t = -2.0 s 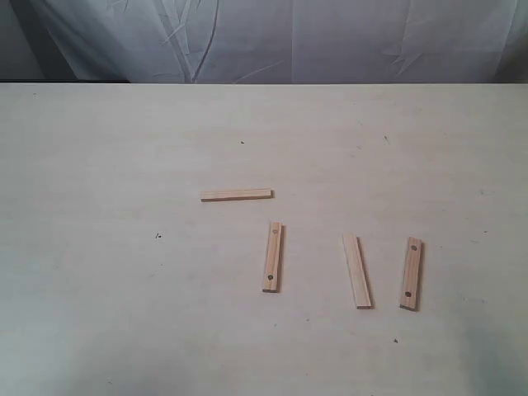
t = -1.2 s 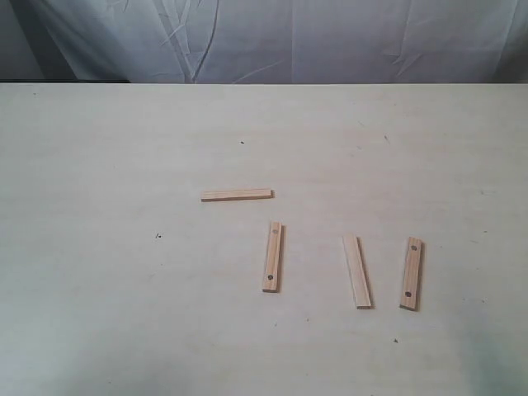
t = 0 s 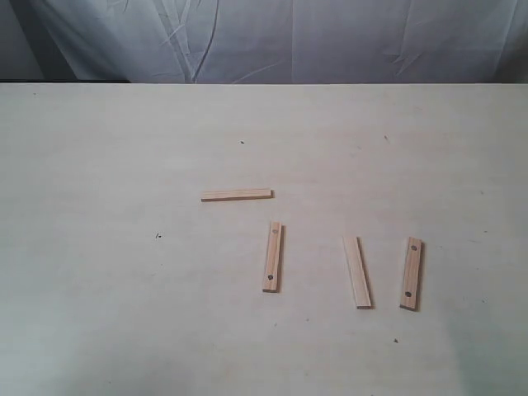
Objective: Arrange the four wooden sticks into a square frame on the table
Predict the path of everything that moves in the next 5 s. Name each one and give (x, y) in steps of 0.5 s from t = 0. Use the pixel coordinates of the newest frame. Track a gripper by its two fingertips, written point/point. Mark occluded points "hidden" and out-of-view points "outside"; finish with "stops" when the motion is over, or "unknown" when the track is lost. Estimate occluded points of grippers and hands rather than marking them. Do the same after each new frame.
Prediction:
plain wooden stick: (357, 271) (357, 271) (357, 271) (357, 271) (357, 271) (357, 271) (357, 271) (321, 234) (276, 188) (222, 208) (212, 211)
robot's right gripper: outside outside outside (494, 169)/(494, 169) (354, 231)/(354, 231) (334, 266)/(367, 266) (340, 272)/(372, 273) (347, 272)/(364, 272) (263, 191)/(280, 192) (197, 215)/(212, 215) (197, 213)/(225, 213)

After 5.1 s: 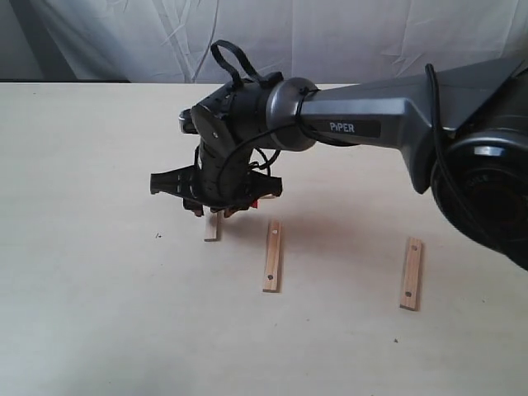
wooden stick with two dots: (411, 273) (411, 273) (411, 273) (411, 273) (403, 263) (339, 232) (240, 191) (256, 223) (267, 218) (258, 205) (261, 210)
wooden stick with two dots: (272, 257) (272, 257) (272, 257) (272, 257) (272, 257) (272, 257) (272, 257) (279, 257) (288, 258) stops
robot's right gripper: (196, 213)/(226, 213) (324, 231)/(359, 231) (374, 267)/(422, 277) (379, 264)/(426, 276) (392, 276)/(410, 281) (355, 200)/(372, 205) (232, 195)/(248, 198) (244, 232)/(260, 233) (259, 223)/(275, 224) (252, 208)/(268, 210) (245, 198)/(271, 201)

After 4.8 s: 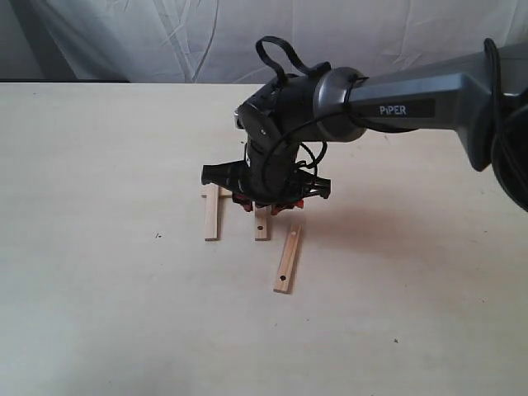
robot's left gripper: outside outside outside outside outside outside (204, 190)/(204, 191) (287, 245)/(288, 245) (290, 242)/(309, 251) (278, 255)/(305, 264) (277, 255)/(300, 263)
robot's right gripper: (247, 207)/(274, 210) (281, 196)/(282, 196) (389, 209)/(390, 209) (467, 199)/(468, 199) (473, 224)/(473, 224) (469, 218)/(470, 218) (458, 208)/(459, 208) (458, 206)/(458, 206) (458, 206)/(458, 206) (457, 205)/(458, 205) (456, 202)/(457, 202)

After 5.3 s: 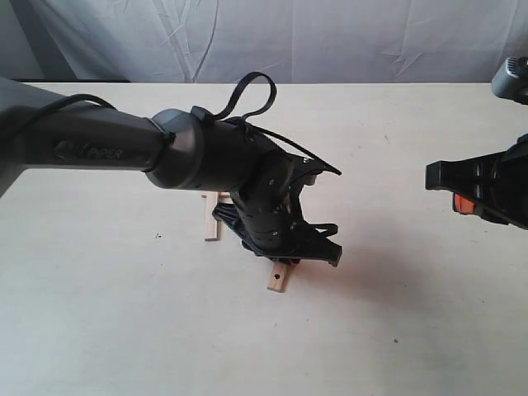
wooden stick with two dots: (285, 257) (266, 227) (234, 195) (239, 222) (243, 228) stops
robot's left gripper: (276, 256)/(298, 265) (268, 215)/(281, 226) (235, 189)/(238, 204) (241, 216)/(241, 230) (242, 213)/(242, 233) (217, 189)/(225, 208) (171, 150)/(172, 150) (88, 156)/(89, 156) (37, 168)/(38, 168) stops
robot's right gripper: (456, 202)/(457, 202) (455, 199)/(456, 199) (456, 199)/(456, 199) (456, 197)/(456, 197) (456, 197)/(456, 197) (455, 195)/(456, 195) (480, 165)/(480, 165) outside outside outside outside

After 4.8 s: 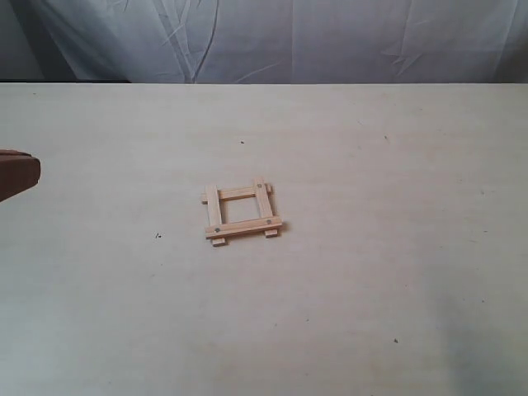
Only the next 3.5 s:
robot's left gripper: (38, 168)/(38, 168) (38, 167)/(38, 168) (38, 167)/(38, 168) outside outside outside outside outside

